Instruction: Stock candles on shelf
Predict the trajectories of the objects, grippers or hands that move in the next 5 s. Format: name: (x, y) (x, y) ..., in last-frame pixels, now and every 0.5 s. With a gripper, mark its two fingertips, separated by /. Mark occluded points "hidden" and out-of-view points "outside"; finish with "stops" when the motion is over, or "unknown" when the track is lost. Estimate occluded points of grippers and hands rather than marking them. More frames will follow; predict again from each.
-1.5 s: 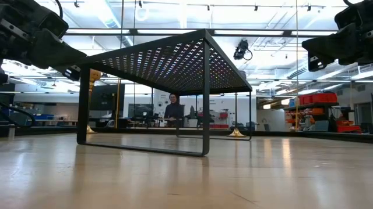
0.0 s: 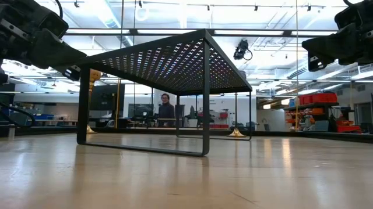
robot's right gripper: (304, 45)/(303, 45) (304, 45)/(303, 45) (304, 45)/(303, 45) (304, 45)/(303, 45) (304, 45)/(303, 45) (304, 45)/(303, 45) (304, 45)/(303, 45) (304, 45)/(303, 45) (304, 45)/(303, 45) (303, 40)/(302, 40) (296, 19)/(295, 19)

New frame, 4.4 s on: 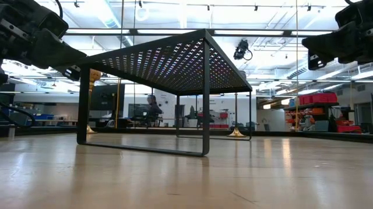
robot's right gripper: (304, 42)/(303, 43) (296, 23)/(295, 24) outside/(290, 1) outside outside outside outside outside outside (276, 15)/(277, 15) (267, 34)/(267, 34)

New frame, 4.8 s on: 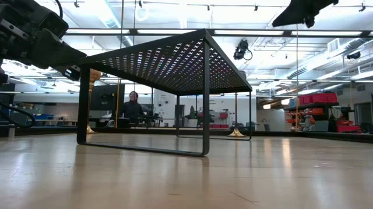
robot's right gripper: (271, 26)/(271, 27) (262, 43)/(262, 44) (256, 50)/(262, 54) (253, 51)/(261, 59) (246, 54)/(257, 62) (243, 52)/(255, 59) (234, 43)/(248, 49) (228, 50)/(241, 55) (230, 61)/(243, 62) (228, 60)/(241, 61) (225, 58)/(237, 60)

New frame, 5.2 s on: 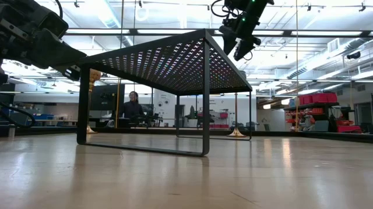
robot's right gripper: (223, 58)/(236, 60) (228, 60)/(244, 60) (226, 61)/(241, 62) (227, 65)/(242, 68) (229, 67)/(244, 68) (229, 70)/(244, 71) (228, 70)/(242, 72) (228, 73)/(242, 75) (228, 77)/(242, 79) stops

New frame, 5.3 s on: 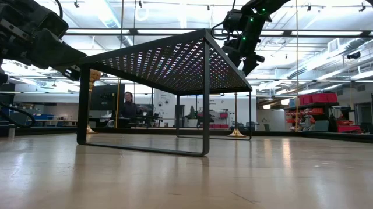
small gray candle: (240, 77) (241, 73) (239, 65) (231, 52) (223, 43) (220, 38) hidden hidden hidden hidden hidden
robot's right gripper: (229, 77)/(241, 79) (230, 77)/(241, 78) (230, 63)/(240, 66) (222, 50)/(229, 56) (216, 40)/(221, 47) (213, 34)/(217, 43) (199, 44)/(203, 52) (188, 41)/(193, 50) (186, 32)/(192, 43) (180, 65)/(186, 71) (182, 74)/(188, 79)

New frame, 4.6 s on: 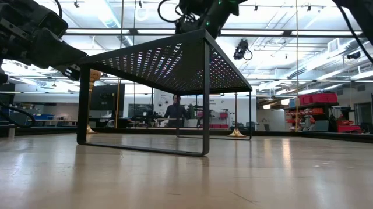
robot's right gripper: (181, 70)/(187, 75) (182, 74)/(188, 79) (183, 77)/(190, 81) (182, 76)/(189, 80) (181, 76)/(188, 80) (181, 75)/(188, 80) (181, 75)/(188, 80) (181, 75)/(188, 80) (180, 75)/(188, 80) (180, 74)/(188, 80) (184, 56)/(191, 64)

